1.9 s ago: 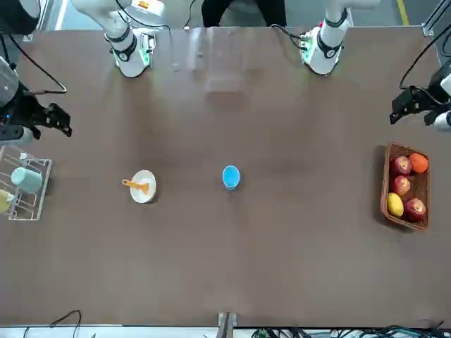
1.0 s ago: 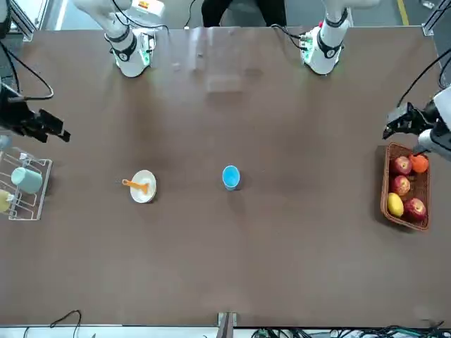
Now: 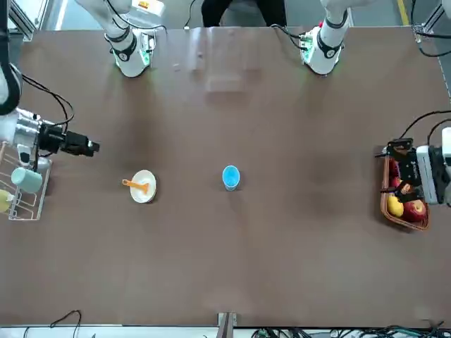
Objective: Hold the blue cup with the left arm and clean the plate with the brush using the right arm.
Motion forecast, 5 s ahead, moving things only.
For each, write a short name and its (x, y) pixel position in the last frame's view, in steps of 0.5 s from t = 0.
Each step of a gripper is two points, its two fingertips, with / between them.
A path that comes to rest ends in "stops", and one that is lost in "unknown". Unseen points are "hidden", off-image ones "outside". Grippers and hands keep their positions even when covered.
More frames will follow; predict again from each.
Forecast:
left gripper: (93, 155)/(99, 147) (102, 162)/(107, 155) (111, 169)/(116, 163) (121, 175)/(127, 169) (127, 177)/(133, 172) (132, 178)/(137, 171) (131, 179)/(137, 172) (131, 179)/(137, 173) (129, 180)/(135, 175) (128, 181)/(133, 177) (126, 182)/(132, 178)
right gripper: (375, 156)/(381, 192) (341, 165)/(343, 197) (307, 173)/(306, 203) (274, 172)/(271, 201) (266, 173)/(264, 201) (255, 171)/(252, 199) (248, 168)/(245, 195) (240, 165)/(237, 192) (237, 165)/(235, 191) stops

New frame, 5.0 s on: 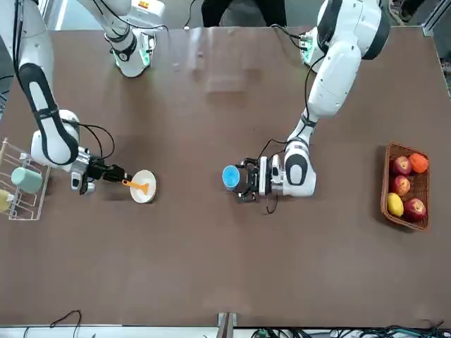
orange-handled brush: (139, 187) (139, 187) (140, 187) (139, 189) (138, 194) (136, 187) (170, 185) (207, 174) (221, 177) (227, 177) (227, 177)
left gripper: (126, 182)/(132, 178) (127, 184)/(132, 180) (129, 186)/(131, 182) (128, 187)/(130, 184) (129, 192)/(130, 189) (128, 187)/(129, 184) (163, 182)/(164, 180) (202, 171)/(204, 169) (216, 174)/(219, 173) (223, 173)/(226, 171) (224, 173)/(227, 172)
right gripper: (234, 165)/(232, 192) (231, 165)/(229, 190) (230, 166)/(228, 192) (229, 167)/(228, 192) (228, 170)/(227, 191) stops

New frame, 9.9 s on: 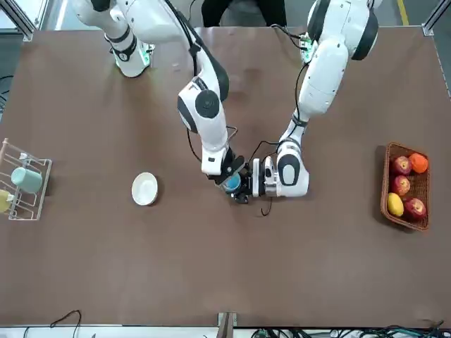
orange-handled brush: (228, 182) (228, 180) (226, 183) (221, 191) (207, 194) (180, 191) (161, 190) (143, 189) (130, 187) (135, 183) (141, 183)
left gripper: (222, 180)/(225, 177) (223, 177)/(226, 175) (221, 180)/(223, 178) (217, 186)/(219, 185) (201, 190)/(203, 188) (170, 189)/(172, 186) (150, 188)/(152, 185) (131, 187)/(132, 184) (116, 186)/(117, 182) (123, 181)/(125, 178) (130, 183)/(132, 179)

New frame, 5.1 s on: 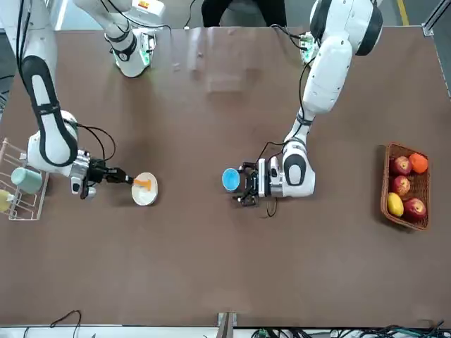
left gripper: (132, 183)/(133, 180) (133, 184)/(135, 180) (125, 185)/(131, 178) (114, 187)/(123, 178) (97, 195)/(110, 186) (85, 203)/(104, 194) (84, 200)/(105, 194) (81, 195)/(104, 190) (65, 186)/(92, 181) (45, 169)/(74, 167) (35, 162)/(65, 162)
right gripper: (235, 169)/(233, 198) (235, 168)/(234, 196) (237, 168)/(236, 195) (239, 169)/(239, 196) (246, 171)/(246, 198) (262, 173)/(262, 200) (288, 174)/(289, 201) (316, 170)/(319, 199) (341, 169)/(349, 199) (349, 165)/(367, 191) (359, 157)/(384, 175)

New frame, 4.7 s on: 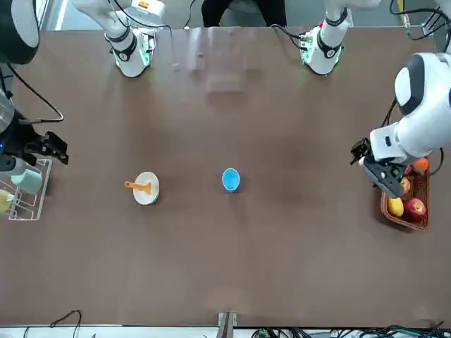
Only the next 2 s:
left gripper: (37, 163)/(67, 162) (33, 161)/(63, 162) (30, 160)/(60, 162) (28, 158)/(59, 160) (29, 155)/(59, 157)
right gripper: (351, 163)/(373, 187) (364, 153)/(391, 167) (377, 142)/(409, 147) (384, 146)/(417, 147) (382, 148)/(415, 149)

